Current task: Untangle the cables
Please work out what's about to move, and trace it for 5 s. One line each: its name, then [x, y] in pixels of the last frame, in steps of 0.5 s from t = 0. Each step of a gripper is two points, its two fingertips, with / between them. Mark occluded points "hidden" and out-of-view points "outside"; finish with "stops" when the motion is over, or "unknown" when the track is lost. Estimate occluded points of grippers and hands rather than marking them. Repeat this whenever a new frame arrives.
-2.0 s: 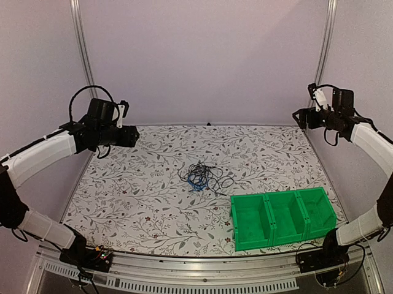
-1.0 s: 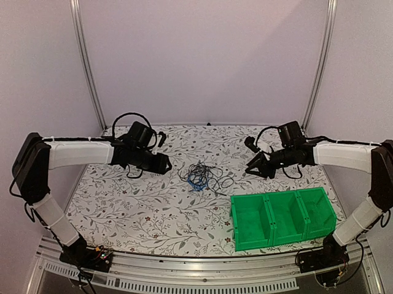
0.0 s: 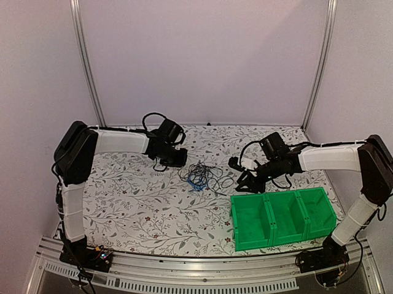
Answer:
short black cable: [192, 173] [192, 173] [192, 173] [192, 173] [191, 168] [189, 162] [191, 168] [192, 171] [188, 156] [185, 141] [197, 130]
light blue cable: [197, 184] [197, 184] [197, 184] [197, 184] [197, 184] [197, 185] [196, 187] [194, 190] [195, 192] stops
robot's left gripper: [184, 164]/[185, 164] [180, 127]/[180, 127] [171, 154]/[183, 154] [179, 162]/[185, 162] [183, 164]/[184, 164] [180, 123]/[180, 123] [185, 118]/[185, 118] [162, 53]/[162, 53] [160, 126]/[170, 127] [183, 150]/[194, 154] [192, 167]/[194, 168]
robot's right gripper: [237, 189]/[238, 182] [222, 148]/[227, 133] [216, 133]/[226, 121] [227, 124]/[237, 110] [227, 134]/[238, 119] [206, 144]/[216, 130] [186, 159]/[188, 156] [188, 166]/[188, 166] [185, 144]/[185, 143] [183, 132]/[183, 132] [193, 101]/[193, 101]

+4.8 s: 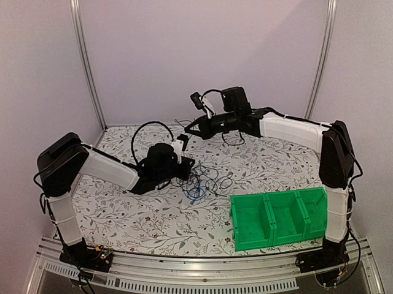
short black cable: [187, 142] [209, 117] [231, 92] [249, 122] [262, 173] [257, 201] [254, 212] [252, 220] [251, 222] stops
robot's left gripper: [190, 160]/[194, 162] [190, 169]/[190, 169] [187, 159]/[195, 161] [185, 152]/[195, 155] [181, 153]/[191, 155] [179, 157]/[190, 158] [173, 161]/[184, 162] [172, 162]/[183, 163] [170, 165]/[181, 166] [169, 167]/[180, 168] [160, 163]/[174, 164]
robot's right gripper: [186, 130]/[186, 129] [221, 56]/[221, 56] [235, 72]/[235, 72] [251, 105]/[251, 105] [264, 163]/[264, 162] [258, 186]/[258, 186] [257, 198]/[256, 197] [261, 207]/[261, 207] [257, 214]/[257, 213] [252, 215]/[252, 215] [253, 209]/[253, 197]

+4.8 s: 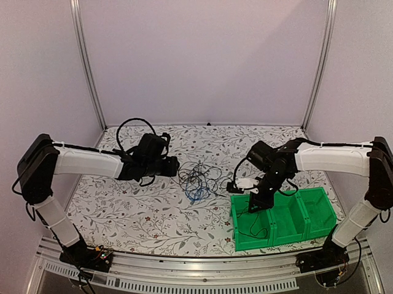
medium black cable: [194, 173] [194, 173] [194, 173] [194, 173] [193, 172] [193, 165] [194, 155] [194, 157] [195, 162] [202, 143] [210, 113]
long black cable: [196, 175] [196, 175] [196, 175] [196, 175] [196, 175] [197, 173] [198, 171] [198, 171] [199, 172] [203, 165] [210, 145]
light blue cable: [196, 194] [196, 194] [196, 194] [196, 194] [196, 194] [196, 192] [194, 188] [194, 188] [195, 190] [202, 192] [213, 197]
robot's left gripper: [166, 164]/[178, 165] [152, 162]/[164, 162] [170, 170]/[179, 169] [179, 154]/[189, 155] [183, 165]/[185, 166] [190, 140]/[191, 140] [192, 134]/[192, 134] [191, 134]/[192, 134] [188, 137]/[194, 141] [202, 159]/[208, 161] [201, 178]/[201, 178]
robot's right gripper: [250, 212]/[251, 206] [260, 190]/[261, 177] [243, 151]/[247, 142] [236, 154]/[240, 147] [229, 159]/[233, 152] [217, 140]/[221, 132] [199, 147]/[203, 139] [199, 145]/[203, 139] [202, 146]/[202, 145] [203, 127]/[203, 126] [216, 63]/[216, 62]

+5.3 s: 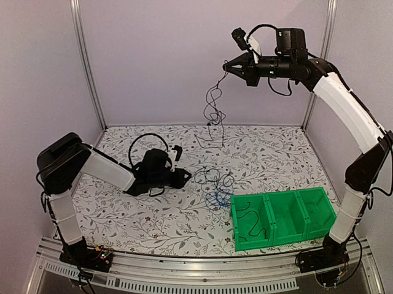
medium black cable: [216, 103] [216, 131] [201, 141] [192, 137] [202, 104] [255, 88] [268, 109] [271, 152] [257, 179] [253, 207] [249, 216]
long black cable: [212, 126] [217, 156] [202, 166] [197, 165] [195, 167] [188, 174] [184, 175] stops
robot's left gripper: [185, 174]/[190, 176] [181, 142]/[195, 148] [186, 138]/[201, 139] [190, 141]/[195, 141] [185, 157]/[188, 157] [169, 169]/[172, 168] [167, 160]/[178, 160] [163, 163]/[176, 163] [159, 165]/[171, 165] [156, 166]/[168, 166] [154, 164]/[167, 165]
robot's right gripper: [224, 68]/[225, 67] [219, 100]/[220, 100] [201, 116]/[202, 116] [194, 118]/[194, 118] [217, 69]/[217, 69] [274, 40]/[274, 39] [274, 76]/[274, 76] [276, 120]/[276, 120] [274, 144]/[274, 144] [262, 184]/[262, 184] [257, 205]/[257, 204]

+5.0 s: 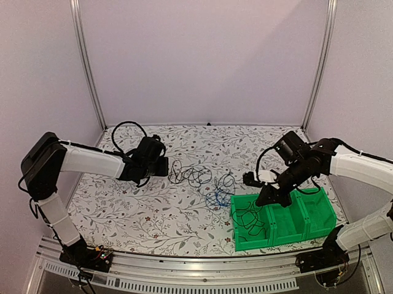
long black cable: [184, 174] [184, 174] [184, 174] [184, 174] [184, 174] [184, 174] [184, 174] [184, 173] [185, 173] [184, 162] [189, 135]
robot's left gripper: [154, 164]/[167, 165] [154, 165]/[167, 166] [151, 171]/[164, 171] [153, 171]/[166, 173] [149, 167]/[162, 170] [159, 170]/[169, 171] [159, 175]/[169, 174] [160, 176]/[170, 175] [167, 175]/[176, 174] [175, 176]/[179, 175] [174, 175]/[178, 174]
robot's right gripper: [257, 205]/[257, 204] [265, 195]/[265, 195] [258, 206]/[258, 205] [252, 215]/[252, 215] [262, 215]/[257, 200] [232, 158]/[232, 145] [199, 180]/[202, 169] [195, 176]/[197, 169] [196, 174]/[196, 173] [182, 133]/[182, 133] [196, 74]/[196, 74]

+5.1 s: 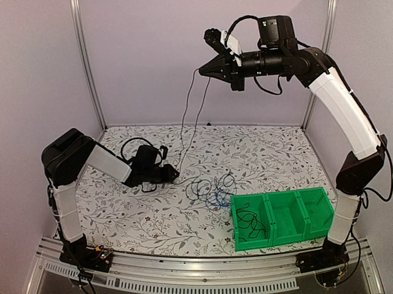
long black cable: [189, 132] [219, 100] [237, 97] [237, 121] [247, 143] [259, 188] [256, 202] [253, 211] [251, 217] [252, 216] [250, 219]
robot's left gripper: [174, 175]/[177, 174] [164, 173]/[169, 172] [160, 173]/[167, 171] [153, 167]/[161, 166] [146, 163]/[156, 162] [143, 167]/[152, 166] [143, 168]/[153, 167] [144, 171]/[153, 170] [144, 172]/[154, 171] [145, 174]/[155, 173] [144, 178]/[154, 178]
robot's right gripper: [202, 71]/[202, 71] [253, 31]/[253, 30] [250, 48]/[250, 47] [255, 69]/[255, 68] [274, 84]/[274, 83] [280, 139]/[280, 138] [277, 167]/[277, 167] [272, 184]/[272, 183] [266, 196]/[266, 196] [271, 192]/[271, 191] [259, 200]/[259, 200]

